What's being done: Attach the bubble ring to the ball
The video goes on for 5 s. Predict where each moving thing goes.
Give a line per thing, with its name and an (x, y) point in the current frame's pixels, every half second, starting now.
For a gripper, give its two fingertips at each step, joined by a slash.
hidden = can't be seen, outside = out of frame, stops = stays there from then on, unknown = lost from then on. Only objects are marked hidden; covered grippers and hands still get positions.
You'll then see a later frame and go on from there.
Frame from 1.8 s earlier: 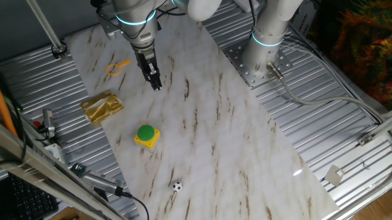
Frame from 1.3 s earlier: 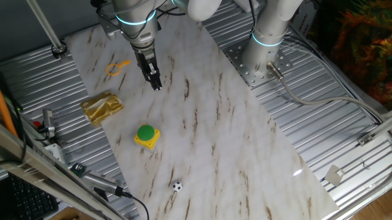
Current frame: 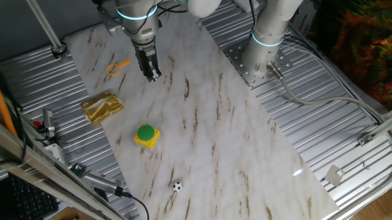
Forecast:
gripper: (152, 83)/(151, 80) (151, 82)/(151, 82) (152, 81)/(152, 81) (151, 81)/(151, 81) (143, 72)/(143, 72) (129, 64)/(129, 64) (121, 68)/(121, 68) (123, 62)/(123, 62) stops

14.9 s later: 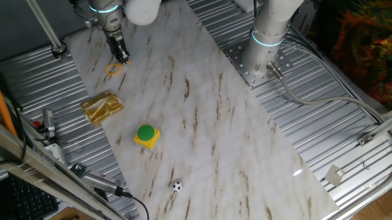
orange bubble ring wand: (118, 67) (118, 67) (118, 67) (117, 64) (118, 61) (117, 61) (114, 63) (109, 72) (115, 90) (126, 99) (137, 108)
gripper: (124, 67)/(122, 64) (124, 66)/(122, 64) (123, 66)/(122, 65) (123, 63)/(122, 62) (124, 60)/(123, 59) (122, 60)/(121, 58) (122, 60)/(120, 59) (117, 70)/(115, 68) (123, 88)/(122, 87) (131, 94)/(130, 92) (142, 103)/(141, 101)

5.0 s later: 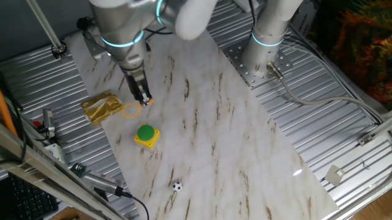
orange bubble ring wand: (137, 108) (142, 118) (146, 126) (148, 129) (148, 129) (148, 129) (148, 130) (149, 129) (149, 129) (149, 132) (151, 139)
gripper: (145, 105)/(144, 103) (152, 118)/(150, 116) (154, 125)/(153, 123) (154, 125)/(153, 123) (154, 125)/(153, 123) (154, 125)/(153, 123) (155, 125)/(153, 123) (155, 124)/(153, 122) (154, 125)/(152, 123) (155, 128)/(153, 125) (159, 136)/(157, 133)

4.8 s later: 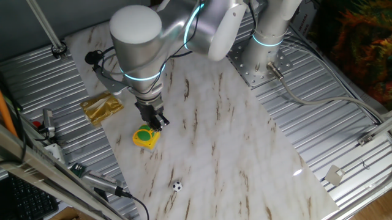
orange bubble ring wand: (148, 134) (156, 146) (175, 158) (182, 163) (187, 166) (188, 168) (190, 169) stops
gripper: (156, 129)/(154, 127) (166, 141)/(164, 139) (183, 153)/(181, 150) (189, 157)/(187, 155) (194, 160)/(192, 158) (197, 163)/(195, 160) stops

